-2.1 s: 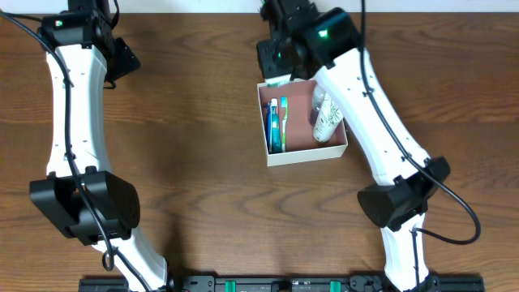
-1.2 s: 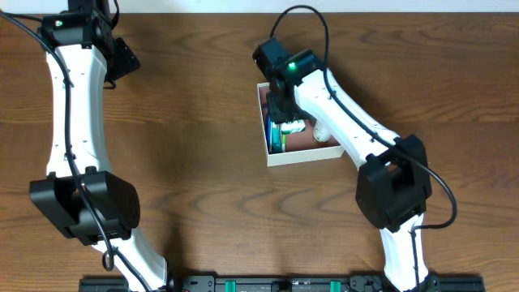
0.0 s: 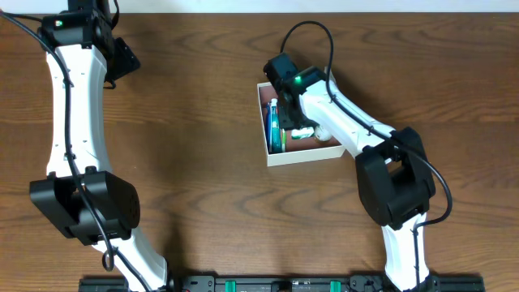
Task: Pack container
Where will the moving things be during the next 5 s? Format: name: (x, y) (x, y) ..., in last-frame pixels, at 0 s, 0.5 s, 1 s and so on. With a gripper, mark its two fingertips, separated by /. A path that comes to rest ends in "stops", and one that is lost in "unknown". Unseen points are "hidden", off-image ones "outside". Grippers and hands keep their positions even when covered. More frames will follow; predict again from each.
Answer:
robot's right gripper: (296, 122)/(310, 120) (294, 122)/(314, 119) (293, 120)/(313, 118) (259, 60)/(292, 56) outside/(457, 1) (465, 37)/(515, 57) (442, 33)/(488, 54) (441, 34)/(488, 54) (456, 2)/(508, 17) (452, 24)/(503, 39) (434, 86)/(484, 97)

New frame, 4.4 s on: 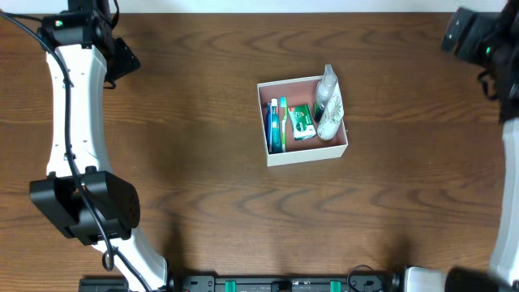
robot's right gripper: (453, 20)/(505, 35) (436, 74)/(486, 85) (417, 131)/(467, 136) (400, 150)/(449, 151) (388, 157)/(436, 154) (381, 164)/(426, 161) stops

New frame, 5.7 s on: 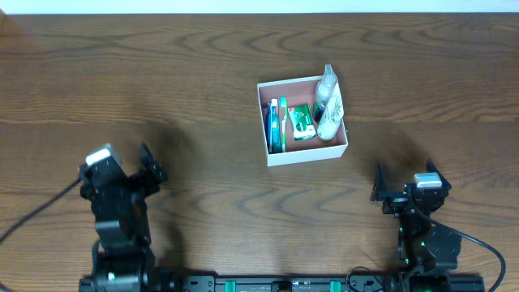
robot's left gripper: (101, 164)/(142, 145) (107, 173)/(147, 155) (112, 177)/(150, 160) stops

